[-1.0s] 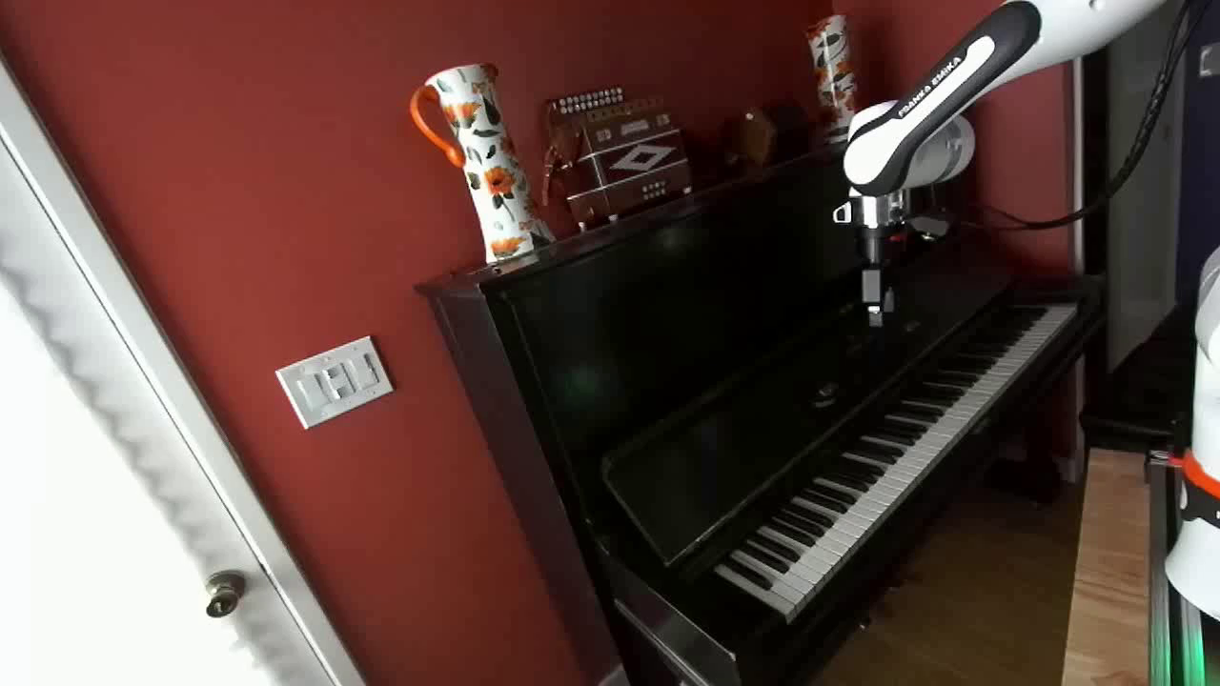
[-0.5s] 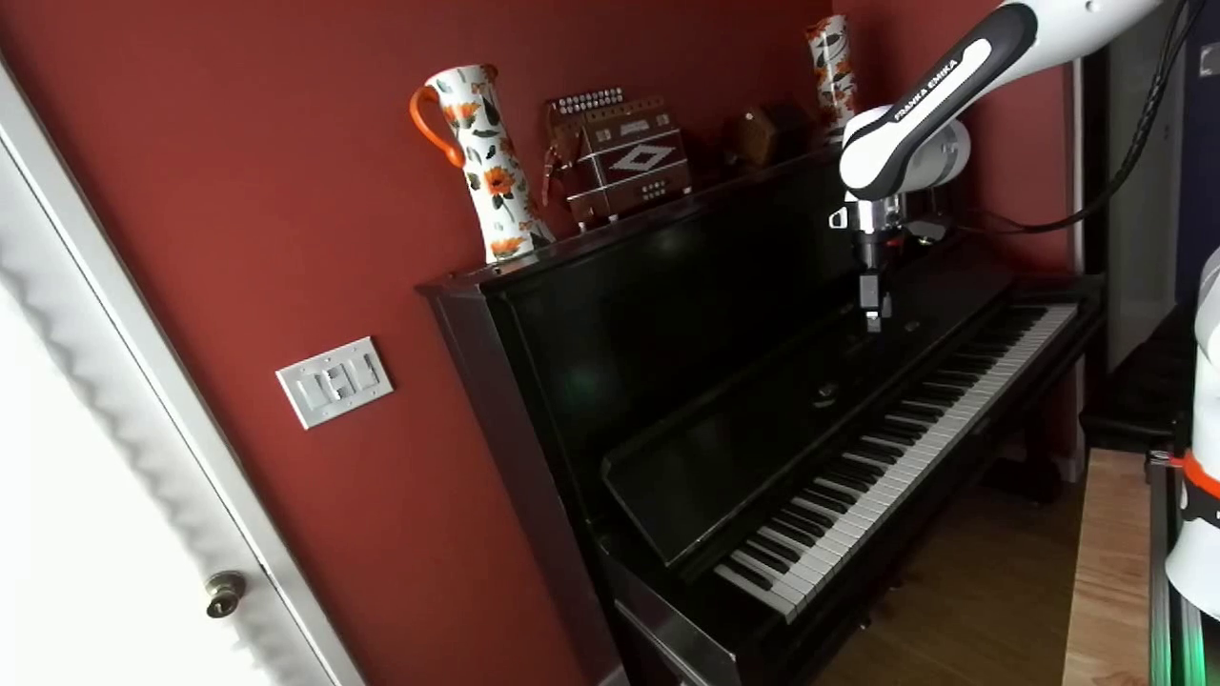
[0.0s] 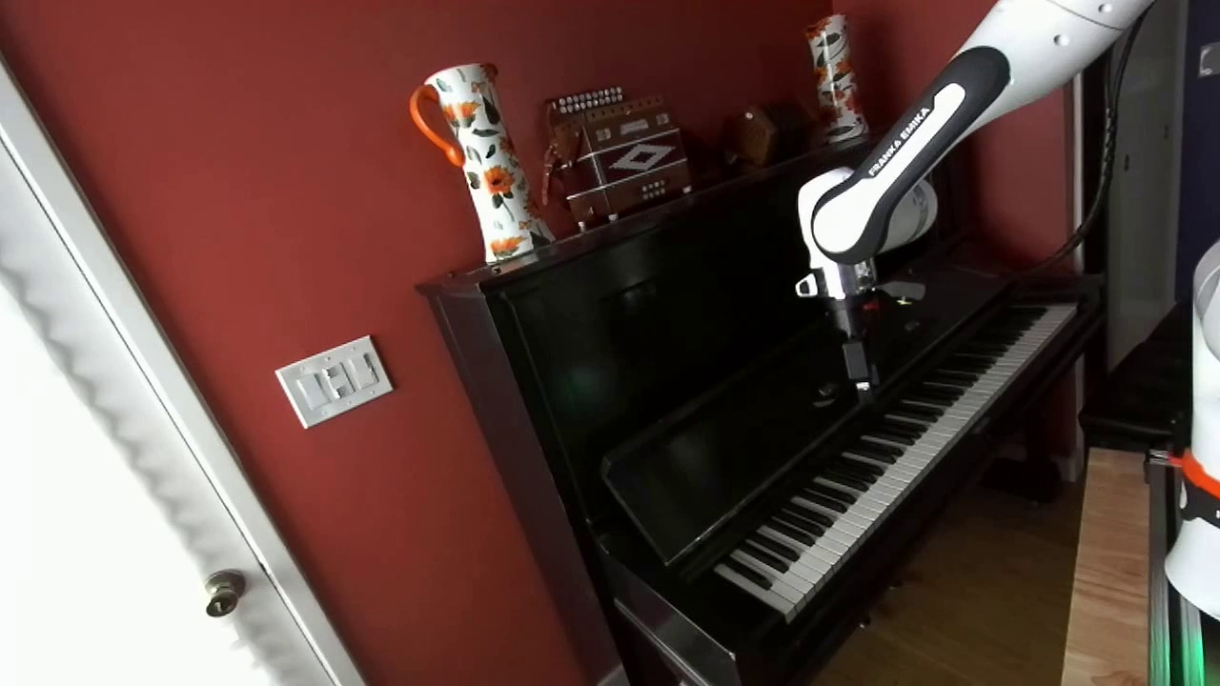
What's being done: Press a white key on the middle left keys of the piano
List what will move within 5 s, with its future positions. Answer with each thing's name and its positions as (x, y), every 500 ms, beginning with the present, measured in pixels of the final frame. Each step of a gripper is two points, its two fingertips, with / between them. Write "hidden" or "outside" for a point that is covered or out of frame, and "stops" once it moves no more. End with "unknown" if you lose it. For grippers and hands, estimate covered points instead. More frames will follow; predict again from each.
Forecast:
gripper: (875, 384)/(872, 402) (878, 434)/(882, 456) (867, 444)/(870, 468) (858, 477)/(856, 498) (856, 508)/(855, 514) (854, 524)/(854, 524) (853, 527)/(853, 527) (855, 531)/(855, 532) (855, 533)/(855, 533) (855, 532)/(854, 532) (844, 517)/(844, 517)

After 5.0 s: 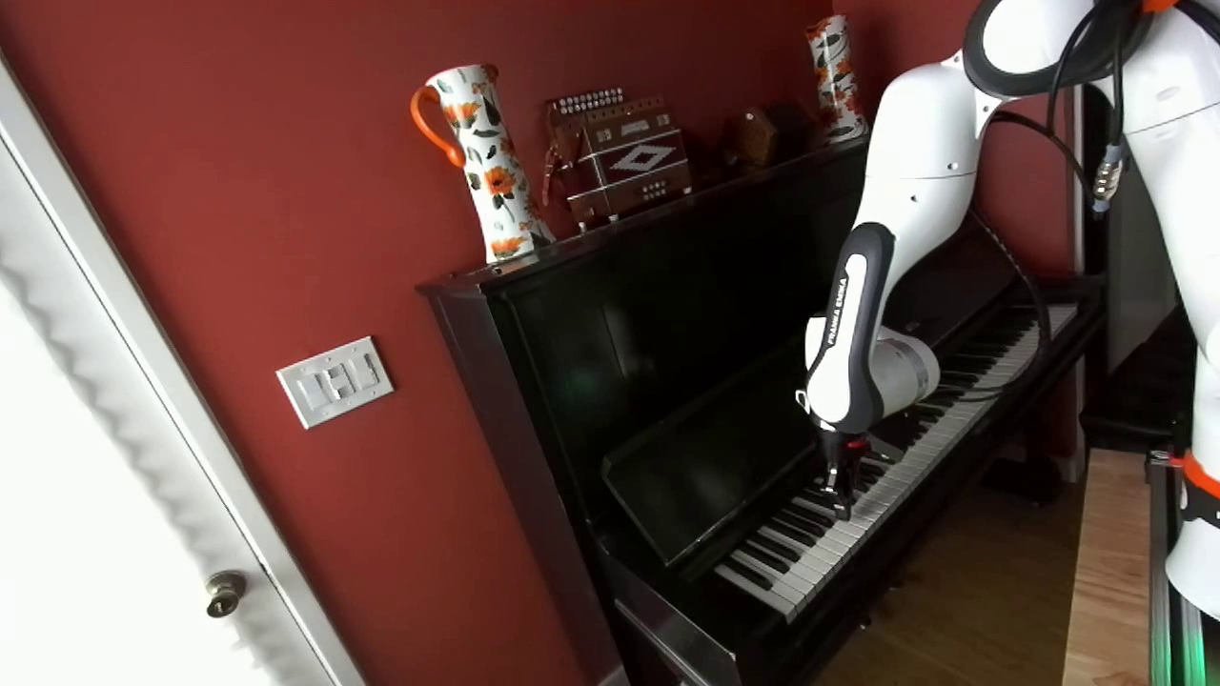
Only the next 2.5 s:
gripper: (844, 517)/(844, 517) (843, 500)/(838, 508) (846, 475)/(836, 500) (848, 440)/(840, 469) (851, 405)/(841, 434) (852, 383)/(841, 412)

